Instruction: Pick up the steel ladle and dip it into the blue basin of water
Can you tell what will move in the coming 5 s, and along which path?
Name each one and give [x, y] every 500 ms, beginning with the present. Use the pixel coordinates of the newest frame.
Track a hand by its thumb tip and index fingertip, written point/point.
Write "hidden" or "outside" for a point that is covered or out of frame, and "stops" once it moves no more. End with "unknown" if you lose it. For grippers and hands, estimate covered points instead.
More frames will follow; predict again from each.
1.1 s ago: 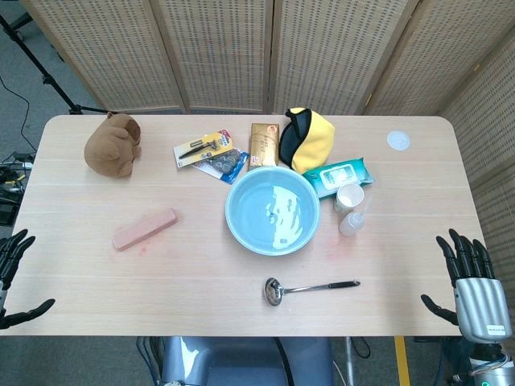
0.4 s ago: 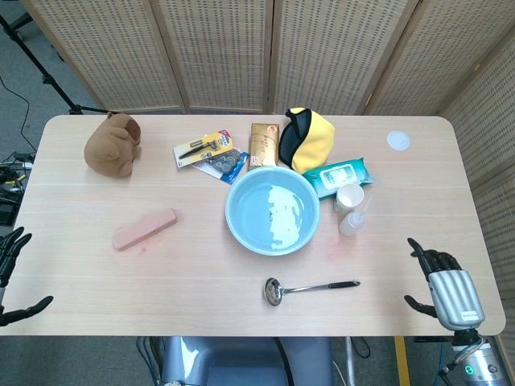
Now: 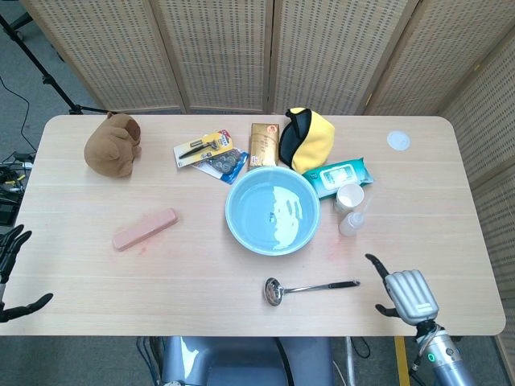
steel ladle with black handle: [306, 289] [306, 289] [306, 289] [306, 289] [306, 289] [305, 290] [303, 292] [293, 281] [281, 243] [295, 194] [308, 185]
left robot hand: [52, 294]/[31, 232] [50, 294]/[27, 231] [49, 294]/[26, 230] [49, 293]/[25, 230] [49, 293]/[26, 230] [49, 293]/[26, 230] [49, 293]/[26, 230] [49, 293]/[26, 230] [49, 291]/[24, 228] [46, 285]/[20, 222] [43, 282]/[16, 221]
right robot hand: [376, 306]/[365, 255] [356, 300]/[350, 273] [345, 295]/[339, 277] [345, 292]/[339, 276] [338, 291]/[333, 278] [336, 288]/[333, 281] [334, 285]/[331, 278] [327, 273]/[324, 265] [315, 233]/[314, 224] [323, 189]/[325, 179] [331, 181]/[333, 170]

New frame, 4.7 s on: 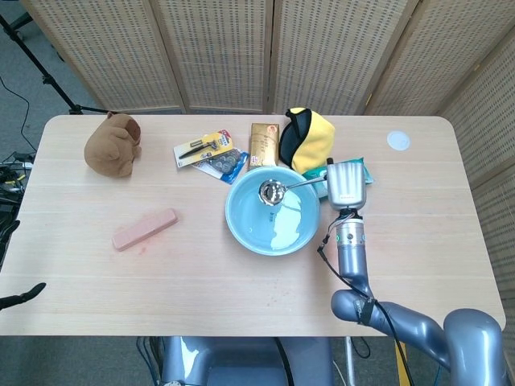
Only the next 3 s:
steel ladle with black handle: [303, 184] [311, 185] [299, 198] [281, 215] [291, 203] [299, 193] [297, 187]
right robot hand: [327, 180]/[329, 170] [334, 181]/[336, 170] [314, 191]/[315, 180] [297, 207]/[299, 199] [307, 197]/[309, 187] [316, 188]/[319, 176] [320, 183]/[323, 172]

